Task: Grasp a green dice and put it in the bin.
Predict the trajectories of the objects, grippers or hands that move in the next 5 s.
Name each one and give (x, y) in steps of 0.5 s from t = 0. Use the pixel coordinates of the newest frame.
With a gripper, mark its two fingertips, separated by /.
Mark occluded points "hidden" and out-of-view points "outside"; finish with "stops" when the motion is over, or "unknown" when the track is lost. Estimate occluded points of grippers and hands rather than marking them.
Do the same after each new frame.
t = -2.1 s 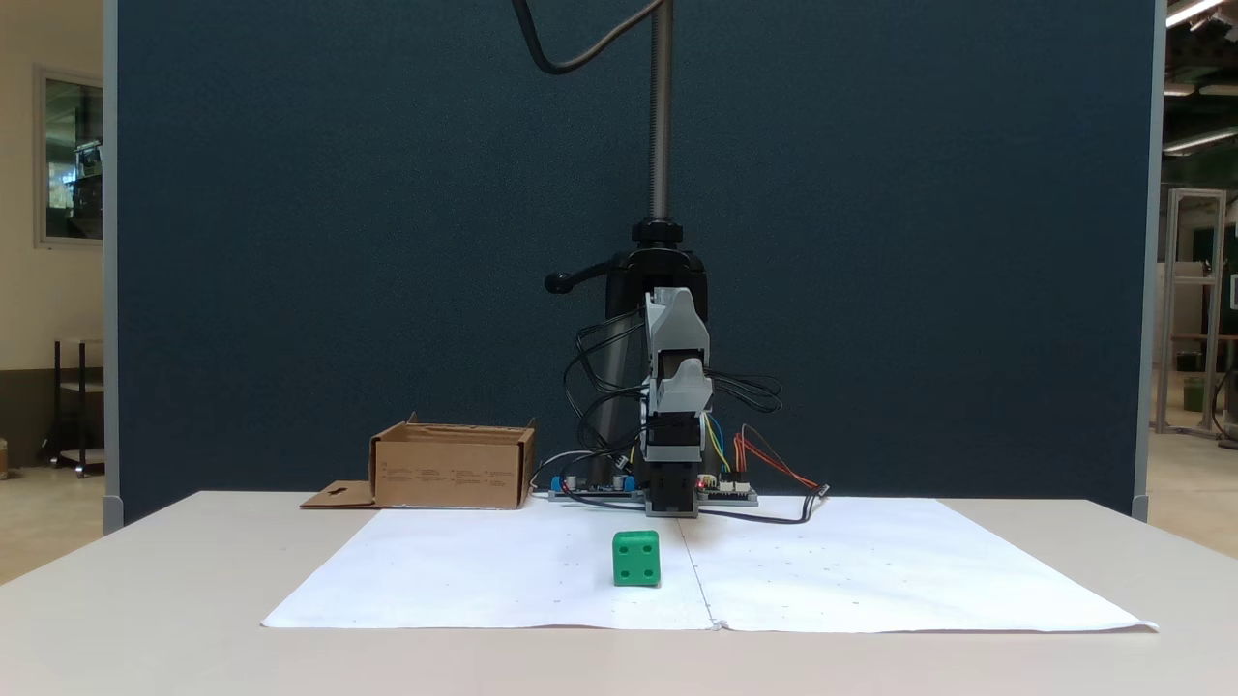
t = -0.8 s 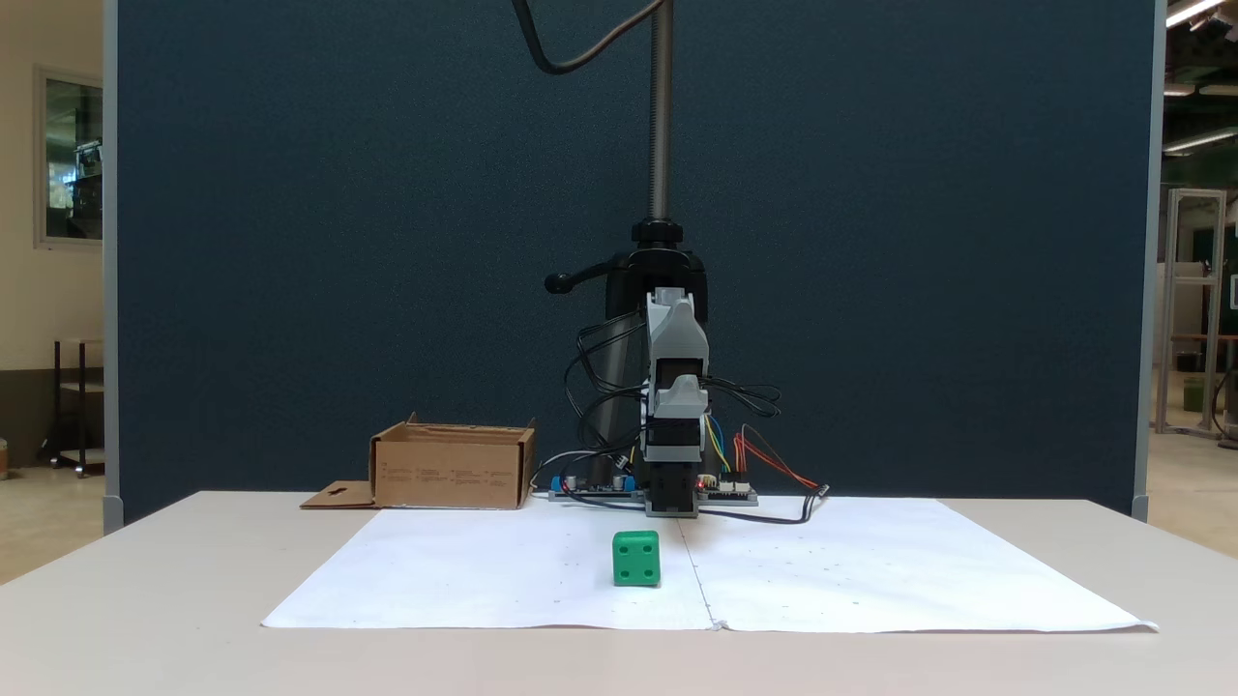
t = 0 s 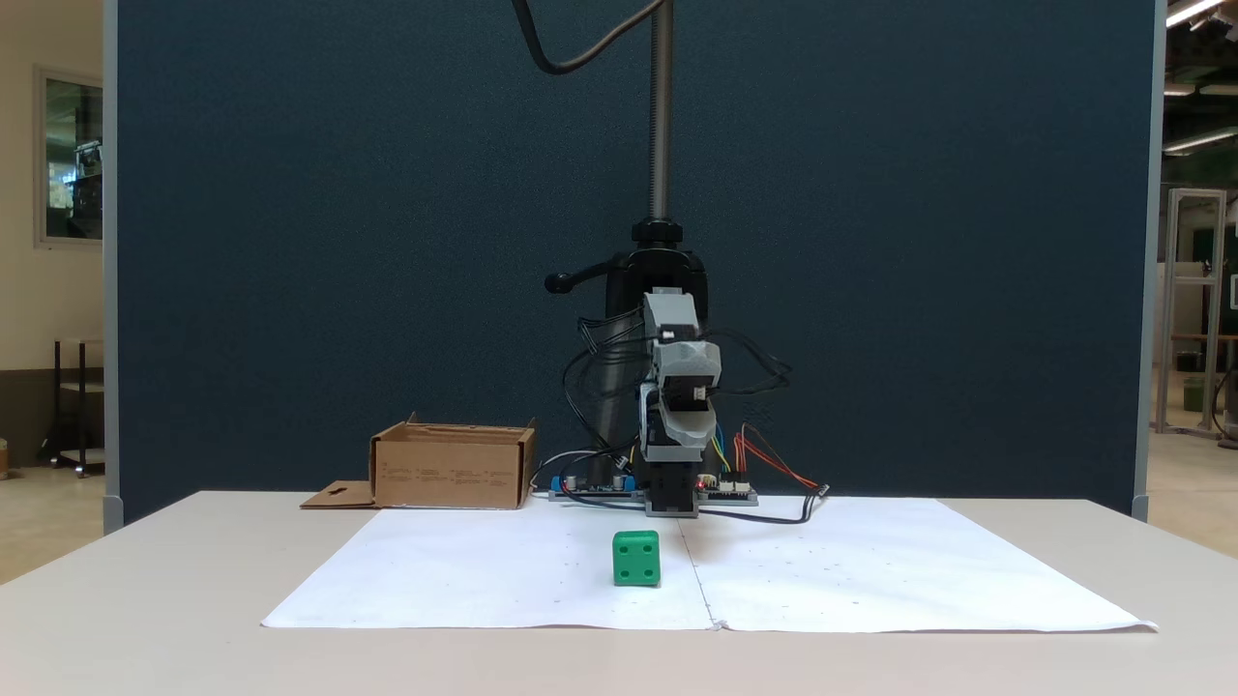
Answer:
gripper: (701, 358)/(704, 422) (691, 430)/(691, 468) (687, 379)/(687, 410) (681, 391)/(683, 408) (654, 428)/(665, 435) (652, 464)/(664, 461) (638, 482)/(653, 479) (635, 488)/(647, 484) (627, 484)/(639, 482) (622, 504)/(635, 496) (625, 514)/(638, 503)

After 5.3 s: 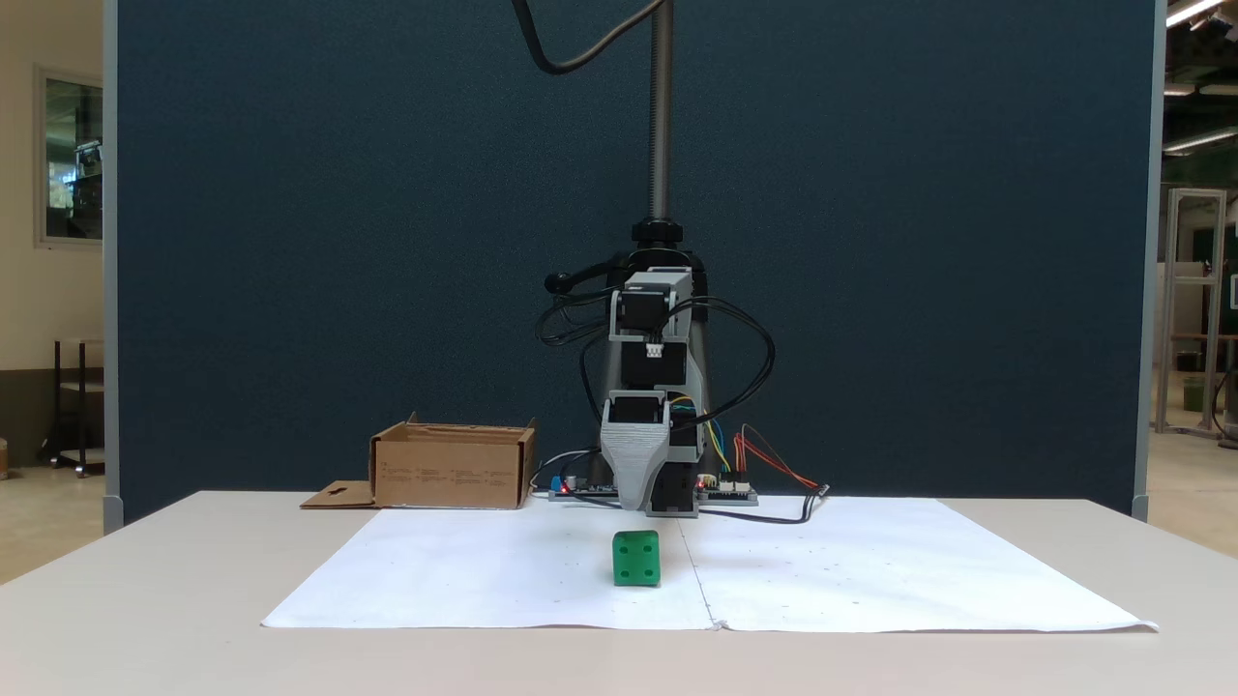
green dice: (636, 559) (636, 559) (636, 559) (636, 559) (636, 559) (636, 559) (636, 559) (636, 559) (636, 559) (636, 512) (569, 431)
gripper: (633, 520)/(643, 509) (632, 535)/(643, 523) (632, 565)/(643, 545) (642, 580)/(647, 558) (639, 590)/(643, 568) (633, 599)/(638, 578) (625, 602)/(631, 581) (626, 604)/(631, 586) (628, 601)/(631, 592) (628, 562)/(631, 557) (542, 451)/(563, 459)

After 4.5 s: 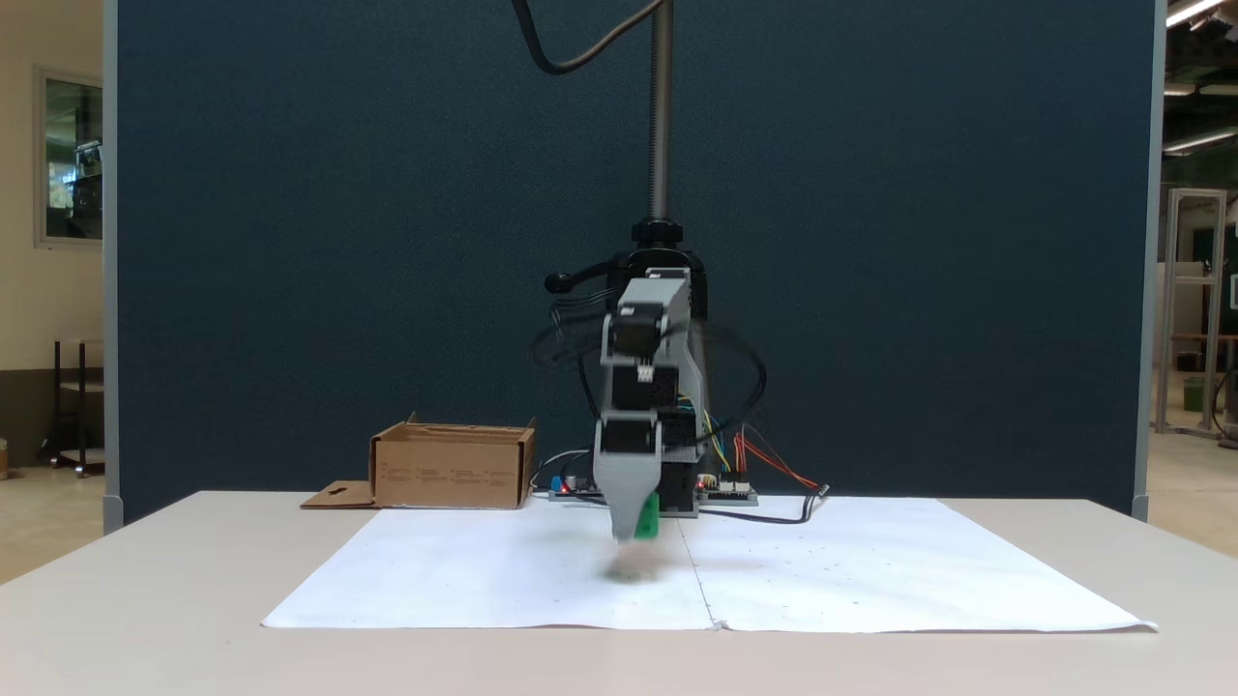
green dice: (636, 512) (569, 431) (479, 391) (443, 390) (450, 415) hidden hidden hidden hidden hidden hidden
gripper: (628, 562)/(631, 557) (542, 451)/(563, 459) (412, 396)/(440, 408) (413, 395)/(437, 407) (424, 437)/(448, 444) (408, 439)/(458, 448) (398, 391)/(451, 407) (445, 340)/(499, 371) (640, 376)/(657, 416) (670, 438)/(680, 481) (669, 489)/(678, 532)

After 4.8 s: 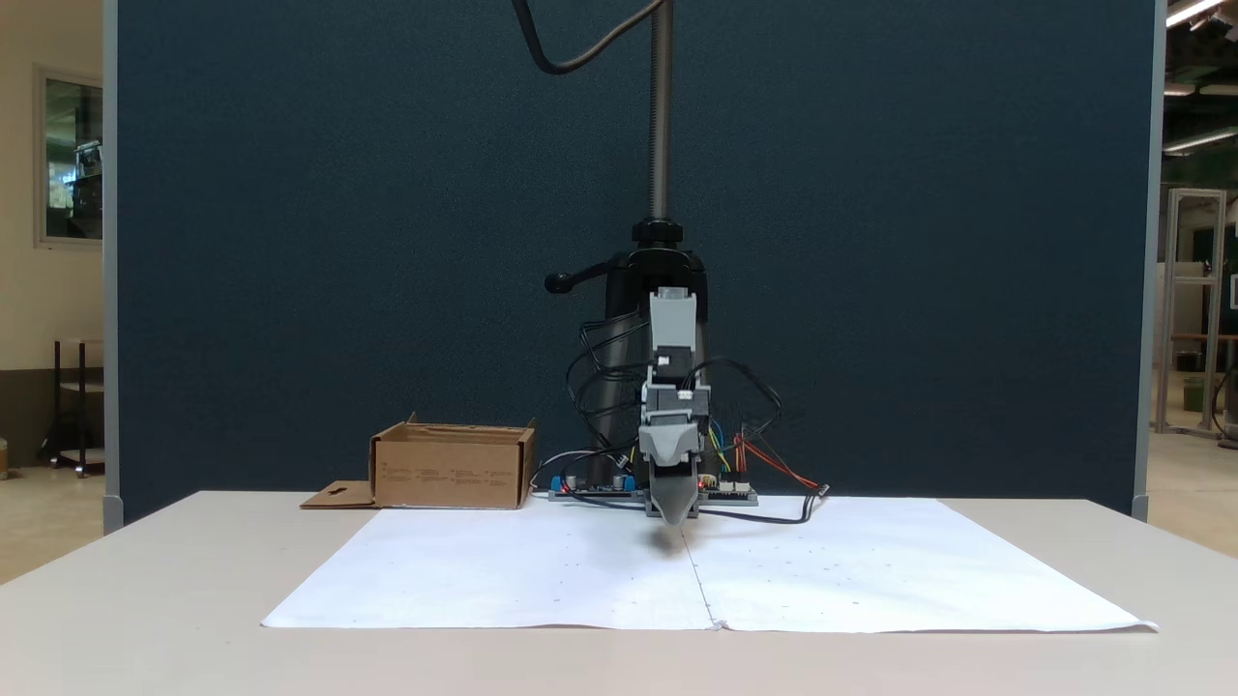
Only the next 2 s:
gripper: (669, 472)/(679, 515) (673, 465)/(681, 517) (674, 403)/(682, 465) (673, 343)/(683, 408) (673, 327)/(683, 390)

